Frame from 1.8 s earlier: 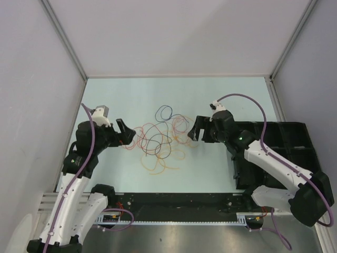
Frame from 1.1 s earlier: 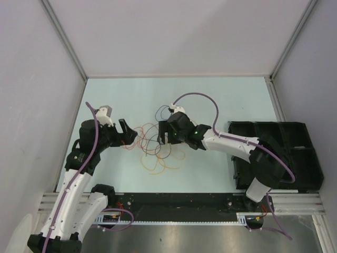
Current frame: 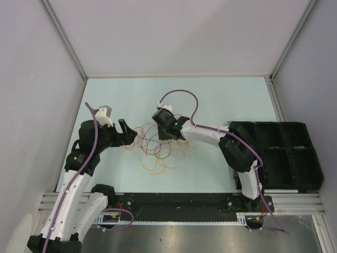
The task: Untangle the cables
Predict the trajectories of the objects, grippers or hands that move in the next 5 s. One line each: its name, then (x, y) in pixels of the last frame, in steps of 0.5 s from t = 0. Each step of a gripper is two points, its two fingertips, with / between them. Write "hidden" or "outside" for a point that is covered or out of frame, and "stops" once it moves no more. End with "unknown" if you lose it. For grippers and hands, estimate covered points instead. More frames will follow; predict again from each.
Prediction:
yellow cable: (176, 139) (177, 134) (186, 127) (220, 98) (245, 103) (256, 98) (263, 101) (271, 118) (259, 106) (246, 106) (239, 106)
robot's right gripper: (162, 137)/(162, 137) (160, 103)/(160, 103) (180, 77)/(180, 77) (224, 42)/(224, 42) (276, 9)/(276, 9) outside outside (312, 20)/(312, 20) (277, 33)/(277, 33) (242, 60)/(242, 60) (244, 63)/(244, 63)

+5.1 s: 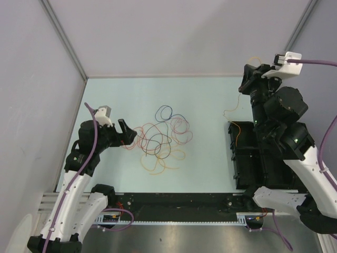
yellow cable: (239, 106) (243, 118) (247, 129) (249, 131) (249, 133) (243, 135) stops
robot's right gripper: (247, 65)/(247, 65) (268, 81)/(268, 81) (284, 95)/(284, 95) (278, 104)/(278, 104) (253, 106)/(253, 106) (240, 111)/(240, 111) (239, 127)/(239, 127) (236, 125)/(242, 128) (200, 120)/(208, 120) (176, 135)/(184, 134) (167, 124)/(175, 123)

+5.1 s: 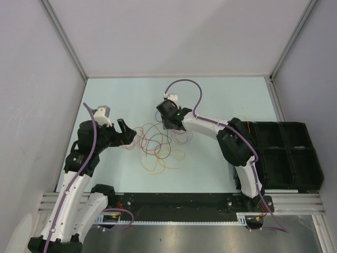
pinkish-red cable: (181, 129) (181, 129) (185, 123) (189, 118) (221, 89) (248, 101) (267, 128) (270, 134) (269, 137) (269, 137) (268, 135)
blue cable: (168, 114) (168, 115) (171, 114) (174, 113) (178, 120) stops
robot's right gripper: (168, 125)/(177, 123) (172, 128)/(180, 126) (175, 126)/(175, 126) (184, 111)/(184, 111) (223, 75)/(223, 75) (251, 93)/(251, 93) (277, 117)/(277, 117) (281, 123)/(281, 123) (272, 128)/(272, 128) (268, 130)/(268, 130) (264, 122)/(271, 129)

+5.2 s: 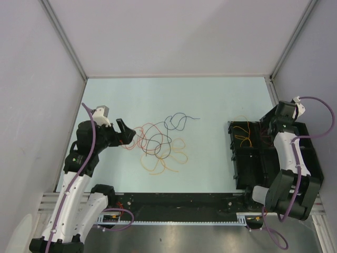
robot's left gripper: (118, 133)/(135, 131) (118, 134)/(135, 132) (125, 141)/(140, 136) (130, 140)/(141, 137) (135, 142)/(139, 141) (135, 133)/(135, 133) (138, 122)/(138, 122) (146, 140)/(146, 140) stops
robot's right gripper: (265, 119)/(272, 126) (239, 117)/(247, 121) (217, 127)/(226, 130) (211, 131)/(220, 133) (210, 134)/(219, 136) (208, 134)/(216, 136) (181, 137)/(188, 136) (159, 142)/(165, 138) (148, 138)/(154, 136) (145, 135)/(152, 133) (142, 135)/(149, 133)

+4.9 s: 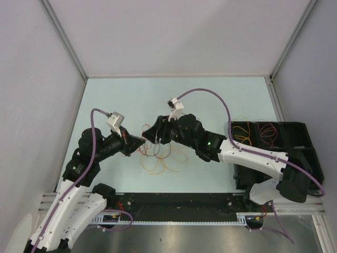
orange-red cable: (145, 141) (145, 141) (153, 128) (166, 112) (173, 112) (175, 113) (179, 114) (195, 107) (215, 100) (210, 131) (203, 148)
dark brown cable: (157, 143) (157, 143) (157, 142) (159, 142) (160, 142) (160, 142) (160, 142) (165, 141) (180, 145) (196, 146) (203, 147)
yellow cable: (164, 158) (164, 158) (164, 158) (164, 158) (164, 158) (164, 158) (164, 158) (165, 158) (170, 162) (172, 164) (173, 164)
robot's left gripper: (145, 140)/(145, 140) (145, 141)/(145, 141) (133, 136)/(147, 142) (132, 135)/(146, 137) (146, 131)/(159, 132) (158, 128)/(172, 131) (163, 123)/(163, 123) (150, 121)/(150, 121) (122, 131)/(140, 134) (143, 141)/(160, 143) (136, 135)/(153, 139)
robot's right gripper: (143, 134)/(150, 132) (140, 135)/(144, 134) (151, 126)/(151, 126) (173, 94)/(173, 94) (177, 100)/(177, 100) (179, 101)/(179, 101) (180, 103)/(180, 103) (206, 90)/(206, 90) (234, 70)/(234, 70) (218, 80)/(228, 79) (204, 111)/(220, 112)

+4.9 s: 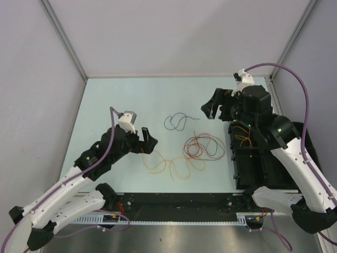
orange-red cable: (203, 148) (203, 148) (203, 148) (203, 148) (202, 146) (202, 136) (194, 96) (195, 115) (204, 116) (209, 122) (214, 124)
dark brown cable: (203, 147) (203, 147) (203, 147) (203, 147) (203, 147) (202, 145) (188, 128) (183, 141) (185, 146) (186, 146) (188, 147)
robot's left gripper: (140, 137)/(157, 140) (125, 138)/(143, 142) (124, 139)/(142, 144) (123, 139)/(142, 144) (122, 138)/(140, 142) (121, 137)/(140, 141) (121, 137)/(140, 141) (121, 137)/(140, 141) (150, 128)/(164, 132) (183, 130)/(195, 142) (201, 124)/(213, 138)
robot's right gripper: (203, 107)/(219, 107) (196, 130)/(209, 131) (192, 131)/(202, 133) (193, 134)/(200, 135) (197, 136)/(197, 136) (197, 120)/(197, 120) (188, 61)/(188, 61) (193, 59)/(193, 59) (202, 73)/(202, 73) (211, 78)/(211, 78) (213, 84)/(213, 84)

